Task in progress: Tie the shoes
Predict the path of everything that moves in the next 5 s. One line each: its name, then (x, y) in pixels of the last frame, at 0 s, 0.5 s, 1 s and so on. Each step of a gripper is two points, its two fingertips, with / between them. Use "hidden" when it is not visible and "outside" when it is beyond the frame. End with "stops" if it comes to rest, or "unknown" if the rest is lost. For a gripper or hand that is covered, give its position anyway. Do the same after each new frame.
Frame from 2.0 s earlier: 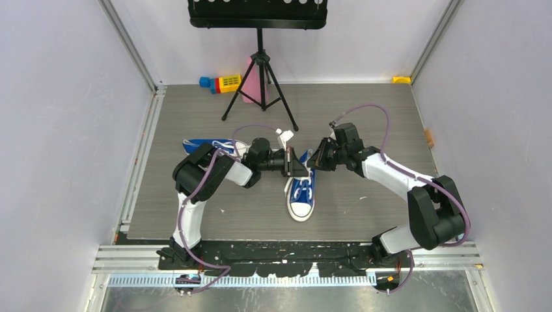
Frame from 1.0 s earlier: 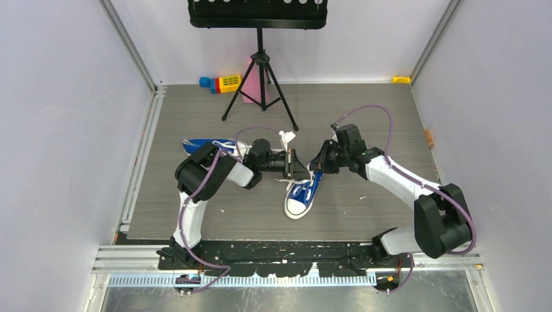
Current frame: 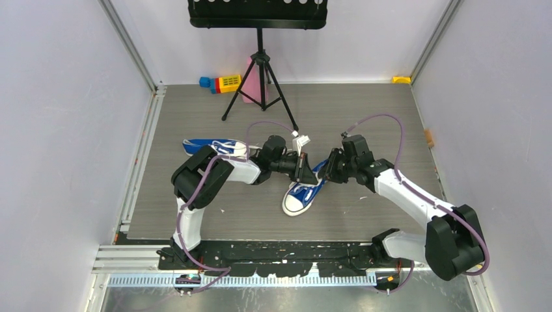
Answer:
robot's right gripper: (317, 175)/(321, 177) (319, 177)/(325, 180) (322, 175)/(326, 176) (322, 176)/(327, 178) (319, 178)/(324, 180) (322, 181)/(322, 181) (318, 166)/(318, 166) (315, 162)/(315, 162) (315, 161)/(316, 162) (325, 166)/(332, 171) (334, 177)/(339, 181)

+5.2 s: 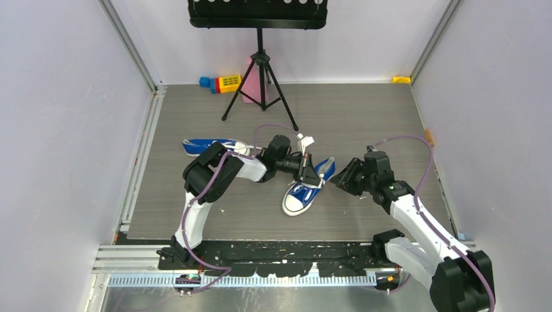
robot's left gripper: (323, 185)/(323, 185) (323, 185)/(323, 185) (323, 185)/(323, 185) (319, 184)/(320, 184) (306, 179)/(311, 181) (313, 178)/(324, 182) (317, 177)/(326, 180) (319, 183)/(322, 184) (318, 182)/(318, 182) (303, 180)/(303, 181) (294, 177)/(295, 177)
robot's right gripper: (332, 180)/(337, 184) (323, 178)/(327, 183) (323, 180)/(323, 180) (324, 180)/(324, 180) (324, 180)/(324, 180) (324, 180)/(324, 180) (324, 180)/(324, 180) (324, 180)/(324, 180) (325, 181)/(325, 181) (330, 187)/(330, 187) (334, 195)/(334, 195)

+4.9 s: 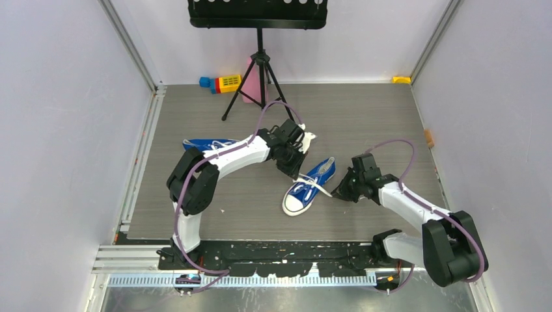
robot's left gripper: (296, 177)/(296, 178) (287, 177)/(288, 177) (278, 177)/(283, 179) (288, 169)/(299, 171) (296, 176)/(302, 176) (296, 181)/(300, 182) (291, 181)/(291, 181) (287, 178)/(288, 178) (286, 179)/(287, 180) (283, 178)/(288, 180) (267, 152)/(286, 158)
robot's right gripper: (333, 194)/(333, 194) (337, 194)/(337, 194) (338, 193)/(338, 193) (334, 190)/(334, 190) (333, 190)/(333, 190) (332, 189)/(332, 189) (335, 189)/(335, 189) (334, 189)/(334, 189) (336, 187)/(336, 187) (332, 185)/(336, 185) (323, 168)/(342, 173)

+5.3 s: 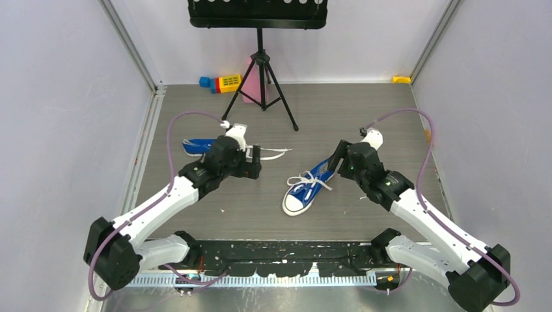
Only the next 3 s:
robot's left gripper: (236, 161)/(260, 166) (198, 168)/(224, 168) (186, 162)/(211, 160) (184, 154)/(208, 153) (184, 153)/(208, 151) (194, 152)/(217, 154) (195, 152)/(218, 153)
robot's right gripper: (330, 160)/(349, 165) (353, 149)/(376, 156) (354, 144)/(378, 150) (363, 149)/(385, 155) stops

